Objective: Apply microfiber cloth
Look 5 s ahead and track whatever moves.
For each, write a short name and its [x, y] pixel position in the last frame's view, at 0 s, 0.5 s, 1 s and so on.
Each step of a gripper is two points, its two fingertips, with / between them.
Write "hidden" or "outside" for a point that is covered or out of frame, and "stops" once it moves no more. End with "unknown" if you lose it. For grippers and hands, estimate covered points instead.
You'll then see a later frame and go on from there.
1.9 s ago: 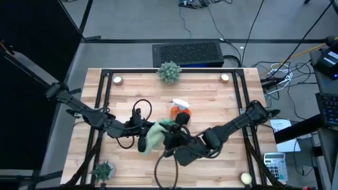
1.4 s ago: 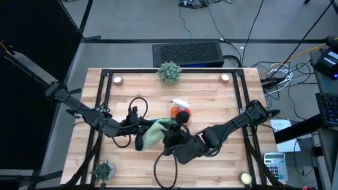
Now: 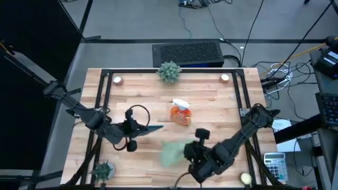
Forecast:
dark tablet with blue back: [147, 130] [135, 128] [132, 129] stops
green microfiber cloth: [175, 152] [184, 156] [184, 154] [186, 148] [190, 138] [194, 138] [194, 143] stops
left gripper: [147, 128]/[146, 130] [136, 125]/[136, 128] [132, 126]/[132, 130] [132, 125]/[132, 130] [132, 122]/[132, 130] [132, 120]/[133, 130] [133, 119]/[134, 130] [135, 119]/[135, 130] [137, 118]/[135, 130] [139, 117]/[136, 129] [142, 116]/[135, 128]
right gripper: [184, 146]/[186, 144] [191, 151]/[193, 149] [192, 151]/[194, 149] [191, 145]/[193, 143] [189, 134]/[191, 132] [187, 125]/[189, 121] [193, 118]/[198, 106] [197, 113]/[200, 105] [200, 110]/[200, 108] [203, 109]/[203, 107] [205, 107]/[205, 106]

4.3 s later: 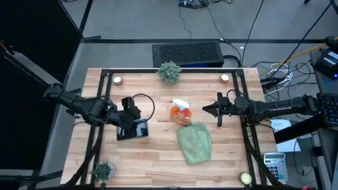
left gripper: [137, 117]/[136, 129] [141, 116]/[135, 129] [140, 109]/[136, 120] [137, 102]/[140, 112] [143, 111]/[143, 121] [143, 109]/[142, 118] [135, 106]/[135, 115] [134, 107]/[134, 115] [133, 104]/[134, 112] stops
right gripper: [202, 109]/[202, 108] [204, 108]/[204, 106] [206, 107]/[206, 106] [209, 108]/[209, 107] stops

